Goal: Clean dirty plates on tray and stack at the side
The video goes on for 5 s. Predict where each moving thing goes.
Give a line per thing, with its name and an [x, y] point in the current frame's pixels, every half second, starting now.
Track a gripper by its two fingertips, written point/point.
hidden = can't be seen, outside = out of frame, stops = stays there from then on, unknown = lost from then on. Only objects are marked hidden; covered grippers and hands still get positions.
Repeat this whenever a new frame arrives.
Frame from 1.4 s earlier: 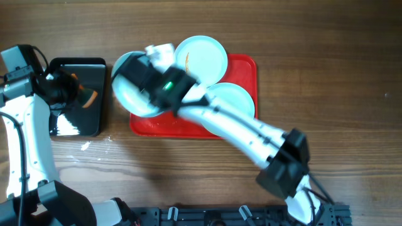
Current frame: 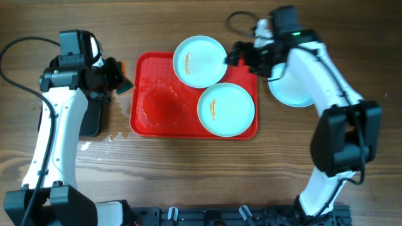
light blue plate: [200, 62] [193, 60] [185, 58] [173, 80] [160, 105] [160, 105] [160, 105] [160, 105] [164, 104] [169, 102] [168, 102]
green and orange sponge: [123, 78] [123, 78] [123, 78] [123, 78] [122, 80] [151, 98] [160, 107] [163, 103] [167, 100] [172, 100] [157, 98]
robot's left gripper: [118, 77]/[118, 77] [118, 77]/[118, 77] [118, 77]/[118, 77] [118, 77]/[118, 77] [118, 78]/[118, 78] [147, 96]/[147, 96] [157, 105]/[157, 105] [135, 112]/[135, 112] [165, 97]/[165, 97] [171, 95]/[171, 95] [143, 103]/[143, 103]
robot's right gripper: [228, 61]/[251, 69] [222, 64]/[235, 67] [219, 64]/[219, 64] [194, 84]/[194, 84] [187, 109]/[187, 109] [185, 109]/[186, 109] [185, 108]/[186, 108] [185, 108]/[185, 108] [190, 108]/[190, 108] [198, 106]/[198, 106] [196, 106]/[196, 106]

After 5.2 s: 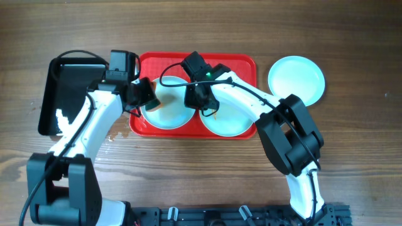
light blue plate: [168, 102] [167, 102] [167, 102] [165, 103] [163, 103] [177, 84] [197, 39] [196, 49] [193, 63] [261, 69] [301, 75]
green and orange sponge: [151, 97] [159, 96] [168, 96] [168, 98] [141, 106] [137, 107] [141, 107] [140, 107] [141, 106] stops
robot's left gripper: [147, 95]/[147, 95] [172, 101]/[172, 101] [151, 95]/[151, 95] [169, 95]/[169, 95] [129, 99]/[129, 99] [136, 105]/[136, 105] [138, 105]/[139, 104] stops
robot's right gripper: [196, 106]/[196, 106] [196, 105]/[196, 105] [194, 106]/[194, 106] [194, 106]/[194, 106] [190, 108]/[190, 108] [204, 72]/[205, 72] [215, 39]/[216, 39] [221, 39]/[221, 39] [223, 70]/[224, 70] [316, 73]/[316, 73] [328, 91]/[330, 92]

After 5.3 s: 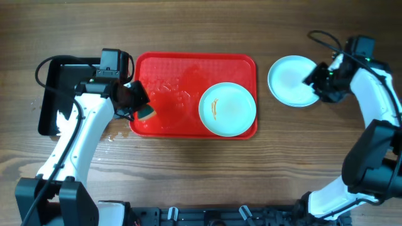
light blue plate: [227, 109] [227, 109] [227, 109] [221, 109] [210, 108] [182, 103] [180, 99] [183, 102] stops
green and orange sponge: [144, 105] [145, 105] [146, 105] [146, 105] [147, 105] [156, 103] [177, 98] [187, 102] [189, 103] [178, 100] [160, 97]
robot's left gripper: [140, 103]/[140, 103] [143, 102]/[143, 102] [143, 102]/[143, 102] [143, 102]/[143, 102] [143, 102]/[143, 102] [155, 99]/[155, 99] [178, 94]/[178, 94] [190, 95]/[190, 95] [170, 103]/[170, 103] [175, 95]/[175, 95] [156, 108]/[156, 108]
robot's right gripper: [304, 81]/[314, 91] [252, 102]/[261, 103] [251, 109]/[257, 110] [247, 109]/[251, 110] [240, 113]/[246, 114] [207, 104]/[207, 104] [206, 102]/[206, 102] [212, 107]/[212, 107] [211, 108]/[211, 108] [211, 107]/[211, 107] [208, 109]/[208, 109]

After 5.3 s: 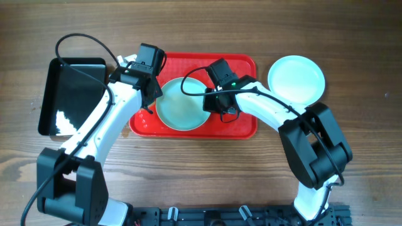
light blue plate: [183, 104] [183, 104] [183, 104] [216, 81] [249, 57] [249, 54] [249, 51] [238, 67] [261, 74] [293, 78] [296, 80]
green and orange sponge: [149, 96] [188, 105] [163, 97] [158, 99] [159, 104] [160, 103] [160, 103] [160, 103] [161, 104] [161, 105] [143, 94]
robot's left gripper: [140, 93]/[140, 93] [188, 103]/[188, 103] [154, 101]/[154, 101] [155, 100]/[155, 100] [152, 99]/[152, 99] [155, 98]/[155, 98] [155, 98]/[155, 98] [155, 98]/[155, 98] [156, 99]/[156, 99] [157, 101]/[157, 101] [160, 92]/[160, 92]
robot's right gripper: [211, 107]/[211, 107] [211, 107]/[212, 107] [211, 107]/[211, 107] [229, 80]/[230, 80] [283, 58]/[284, 58] [258, 51]/[258, 51] [263, 50]/[263, 50] [262, 72]/[263, 72] [308, 71]/[308, 71] [315, 94]/[317, 96] [289, 71]/[295, 77]

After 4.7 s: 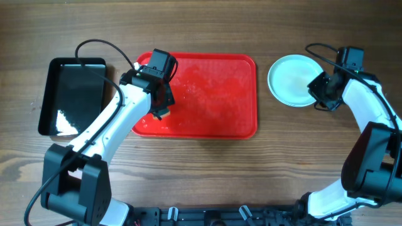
green and orange sponge: [161, 105] [130, 86] [89, 102] [87, 101] [85, 101] [85, 101] [85, 101] [85, 101] [85, 101] [84, 101] [79, 99]
robot's left gripper: [157, 101]/[157, 101] [128, 80]/[128, 80] [67, 104]/[79, 89] [77, 89]/[94, 64] [82, 97]/[99, 71] [82, 97]/[99, 71] [82, 97]/[99, 71] [82, 97]/[99, 71] [82, 97]/[99, 71] [82, 97]/[99, 71] [100, 128]/[122, 109]
robot's right gripper: [315, 93]/[318, 97] [232, 81]/[253, 90] [198, 106]/[225, 104] [224, 121]/[254, 118] [255, 147]/[288, 145] [270, 127]/[299, 122] [268, 127]/[298, 113] [280, 119]/[314, 112] [288, 116]/[323, 113] stops

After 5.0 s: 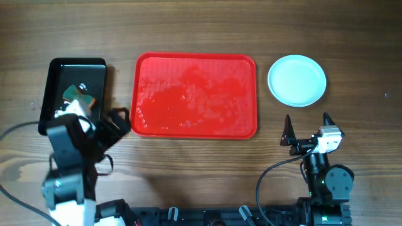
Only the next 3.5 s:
robot's left gripper: [100, 128]/[122, 109] [119, 126]/[144, 123] [108, 120]/[139, 121] [103, 121]/[136, 121] [102, 119]/[137, 122] [96, 121]/[131, 120] stops

